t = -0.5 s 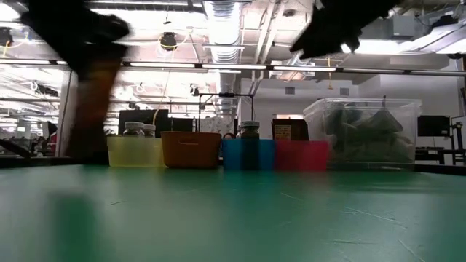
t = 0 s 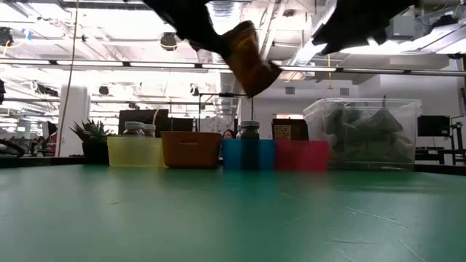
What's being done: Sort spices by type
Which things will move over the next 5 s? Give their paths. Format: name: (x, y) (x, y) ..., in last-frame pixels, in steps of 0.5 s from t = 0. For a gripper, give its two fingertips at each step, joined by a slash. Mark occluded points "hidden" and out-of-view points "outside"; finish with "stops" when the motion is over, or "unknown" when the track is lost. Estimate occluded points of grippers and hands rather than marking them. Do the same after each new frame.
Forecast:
taco seasoning packet: (249, 59) (270, 82) (291, 105) (288, 130) (309, 143) (304, 143) stops
robot's left gripper: (229, 54)/(229, 54) (266, 88)/(266, 88) (277, 98)/(277, 98) (276, 119)/(276, 119) (278, 118)/(279, 118) (283, 56)/(283, 55) (239, 40)/(238, 38) (197, 54)/(196, 51) (168, 58)/(167, 56) (147, 64)/(145, 62) (141, 70)/(139, 68)
robot's right gripper: (311, 45)/(320, 52) (330, 43)/(340, 50) (335, 49)/(345, 53) (334, 46)/(344, 51) (334, 44)/(343, 49) (343, 46)/(351, 50) (342, 76)/(351, 82) (330, 77)/(333, 83) (349, 66)/(351, 72) (364, 57)/(364, 64) (365, 63)/(364, 68)

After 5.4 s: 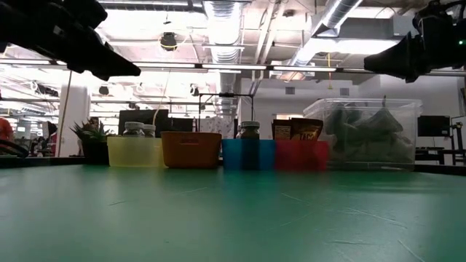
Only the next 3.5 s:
robot's left gripper: (139, 70)/(136, 68) (136, 70)/(132, 67) (135, 66)/(134, 64) (106, 57)/(106, 57) (92, 37)/(92, 37) (90, 51)/(90, 51) stops
robot's right gripper: (364, 61)/(364, 66) (364, 61)/(364, 67) (364, 61)/(364, 67) (364, 62)/(364, 67) (364, 69)/(364, 73) (365, 75)/(365, 79) stops

